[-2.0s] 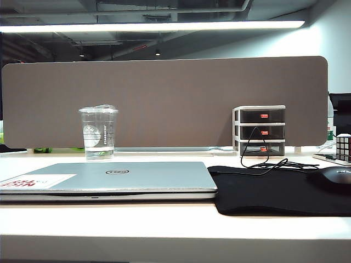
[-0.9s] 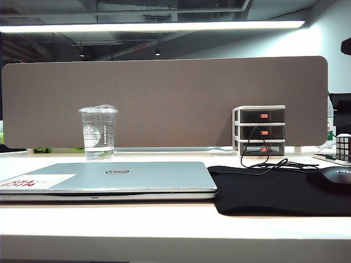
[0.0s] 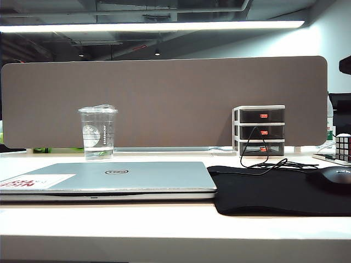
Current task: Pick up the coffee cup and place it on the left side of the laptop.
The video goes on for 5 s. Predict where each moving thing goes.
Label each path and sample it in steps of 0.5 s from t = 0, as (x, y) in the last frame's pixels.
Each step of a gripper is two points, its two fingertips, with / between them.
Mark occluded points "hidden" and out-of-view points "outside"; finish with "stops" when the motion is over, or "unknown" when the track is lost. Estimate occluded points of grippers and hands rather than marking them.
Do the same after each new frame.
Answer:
robot's left gripper: outside outside outside outside outside outside/(29, 31) (25, 79)/(54, 72) (31, 89)/(60, 85) (47, 110)/(71, 110) (60, 120)/(81, 120) (76, 135)/(93, 135)
robot's right gripper: (347, 64)/(347, 64) (346, 64)/(346, 64) (346, 62)/(346, 62) (346, 62)/(346, 62) (346, 60)/(346, 60) (346, 60)/(346, 60) (346, 60)/(346, 60) (346, 60)/(346, 60) (346, 60)/(346, 60) (346, 68)/(346, 68) (346, 73)/(346, 73)

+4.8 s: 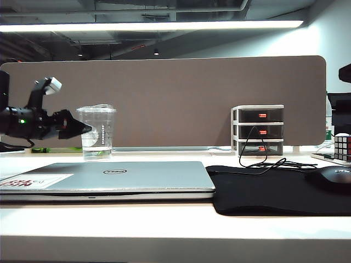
clear plastic coffee cup with lid: (98, 133) (99, 132) (101, 132) (102, 132) (84, 130) (50, 126) (16, 122) (3, 126) (1, 132) (1, 136) (2, 137)
robot's left gripper: (71, 130)/(89, 130) (86, 134)/(103, 134) (99, 135)/(116, 136) (102, 136)/(116, 136) (105, 126)/(115, 125) (74, 116)/(86, 114) (13, 117)/(29, 115) outside outside outside outside

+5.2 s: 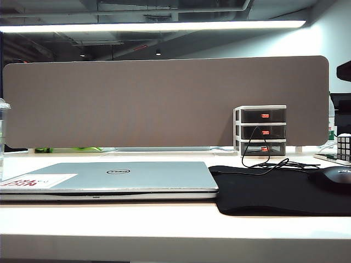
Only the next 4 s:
robot's right gripper: (344, 70)/(344, 70) (344, 70)/(344, 70) (344, 70)/(344, 70) (349, 73)/(349, 73) outside outside outside outside outside

